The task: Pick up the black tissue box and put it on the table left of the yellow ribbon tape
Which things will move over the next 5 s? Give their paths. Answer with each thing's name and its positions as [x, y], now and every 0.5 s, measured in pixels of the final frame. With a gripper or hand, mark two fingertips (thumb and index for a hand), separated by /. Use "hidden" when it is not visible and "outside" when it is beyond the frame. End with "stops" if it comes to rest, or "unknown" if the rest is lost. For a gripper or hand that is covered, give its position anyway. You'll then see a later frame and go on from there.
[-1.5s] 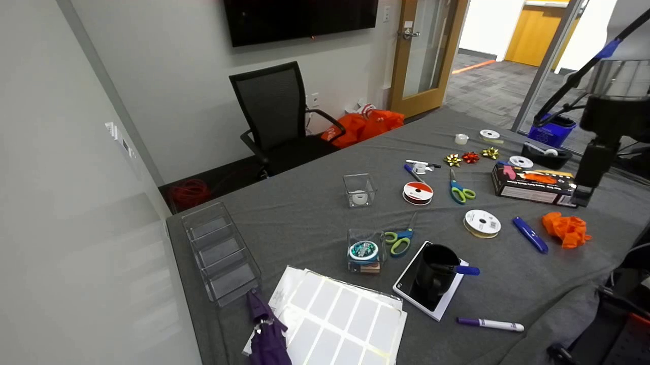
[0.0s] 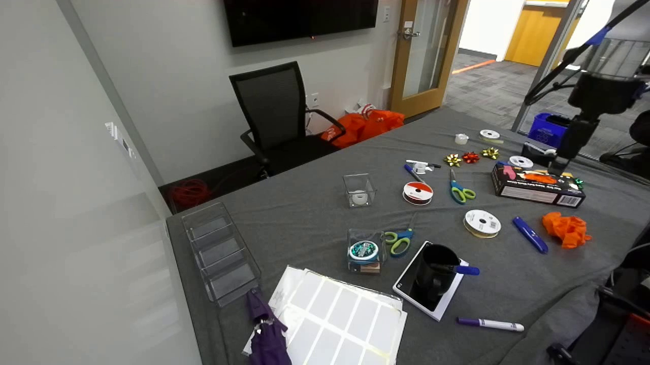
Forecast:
gripper: [563, 156]/[555, 171] [554, 133]/[545, 150] [536, 123]/[529, 140] [525, 127]/[524, 144] [522, 132]/[523, 147] [524, 144]/[525, 160] [533, 156]/[535, 172] [541, 159]/[545, 175] [533, 170]/[539, 186] [530, 177]/[538, 192] [527, 178]/[532, 189]

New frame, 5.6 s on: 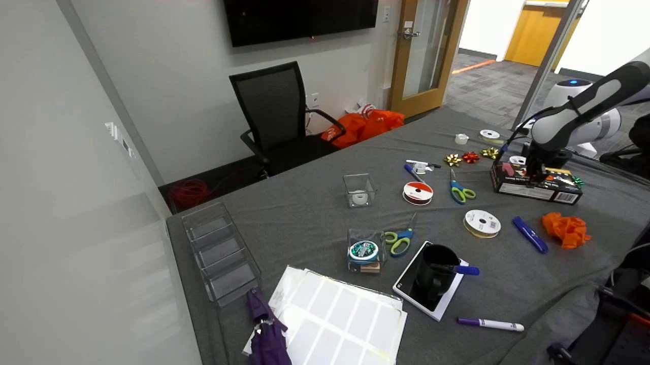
black tissue box: [534, 182] [523, 178] [512, 174] [504, 173] [508, 189] [522, 204] [510, 213] [497, 221] [486, 229] [484, 236] [481, 243]
human hand: outside outside outside [630, 90]/[613, 100] [647, 98]/[637, 105] [647, 94]/[634, 100] [643, 93]/[627, 100] [639, 91]/[620, 100] [636, 91]/[615, 101] [636, 96]/[617, 106] [637, 101]/[620, 111]
gripper: [528, 179]/[530, 186] [519, 174]/[520, 181] [508, 167]/[508, 173] [494, 162]/[493, 168] [499, 176]/[495, 182] [513, 190]/[508, 195] [498, 190]/[493, 195] [479, 201]/[473, 207] [475, 212]/[469, 218] [475, 215]/[469, 222] [467, 231]/[462, 238]

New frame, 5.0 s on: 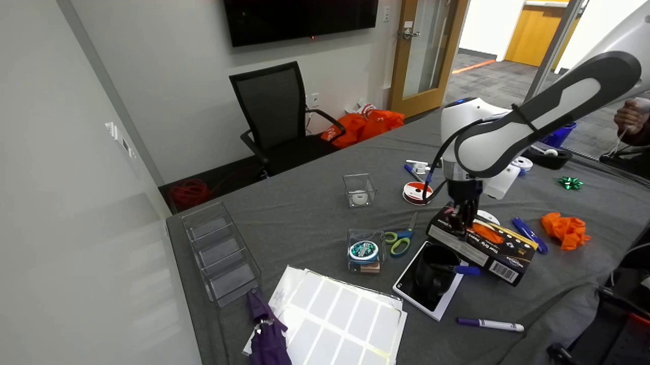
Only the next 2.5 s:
black tissue box: [481, 243] [475, 247] [483, 240] [494, 231] stops
gripper: [467, 231]/[462, 238] [462, 234]/[458, 241] [470, 226]/[464, 234] [480, 216]/[472, 224] [473, 224]/[473, 224] [471, 224]/[471, 224]

